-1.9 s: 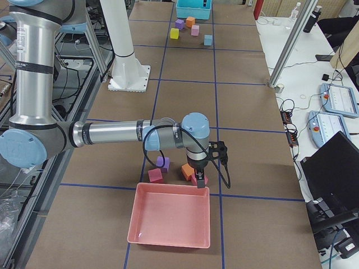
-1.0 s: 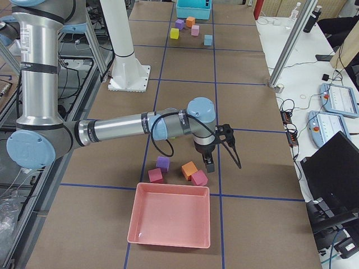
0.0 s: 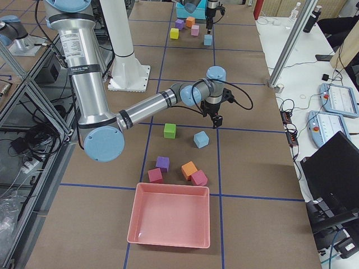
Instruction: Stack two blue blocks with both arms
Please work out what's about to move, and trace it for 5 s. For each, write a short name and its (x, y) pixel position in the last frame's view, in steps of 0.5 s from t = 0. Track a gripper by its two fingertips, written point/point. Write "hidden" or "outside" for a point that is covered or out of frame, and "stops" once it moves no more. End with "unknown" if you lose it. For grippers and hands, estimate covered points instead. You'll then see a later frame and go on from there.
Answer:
light blue block: (201, 139) (201, 139) (201, 139) (201, 139) (201, 139) (203, 136) (206, 126) (210, 117) (212, 103) (209, 82) (204, 76)
left gripper: (215, 128)/(220, 125) (210, 136)/(215, 133) (207, 141)/(207, 137) (206, 144)/(201, 139) (205, 142)/(199, 137) (206, 137)/(200, 133) (210, 127)/(204, 123) (214, 117)/(209, 114) (215, 104)/(211, 100) (210, 84)/(209, 79) (203, 79)/(204, 73)

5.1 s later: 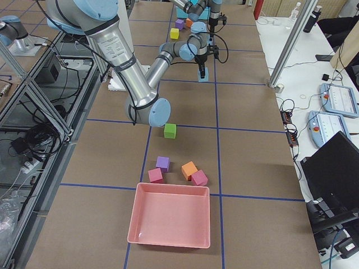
light blue block: (203, 75) (201, 75) (200, 74) (198, 75) stops
light blue block: (208, 40) (208, 40) (208, 40) (211, 41) (213, 41) (212, 47) (204, 57) hidden hidden hidden hidden
left gripper: (203, 78)/(203, 73) (201, 77)/(201, 72) (199, 77)/(200, 72) (197, 78)/(198, 73) (196, 79)/(196, 74) (204, 75)/(204, 71) (216, 80)/(216, 76) (222, 87)/(222, 83) (224, 93)/(224, 89) (224, 97)/(225, 93) (224, 98)/(225, 95)
right gripper: (211, 40)/(211, 37) (211, 41)/(211, 37) (212, 41)/(211, 37) (215, 41)/(213, 38) (218, 41)/(214, 39) (218, 51)/(213, 45) (207, 59)/(205, 54) (201, 63)/(201, 59) (198, 67)/(198, 62) stops

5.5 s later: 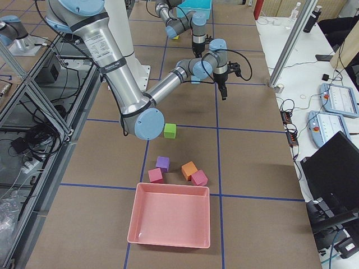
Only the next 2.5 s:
left gripper: (224, 100)/(225, 96) (225, 101)/(226, 97) (227, 102)/(227, 98) (230, 108)/(230, 103) (233, 128)/(234, 123) (213, 159)/(214, 154)
right gripper: (197, 67)/(197, 63) (201, 63)/(201, 59) (205, 58)/(204, 55) (209, 49)/(208, 46) (212, 32)/(212, 29) outside

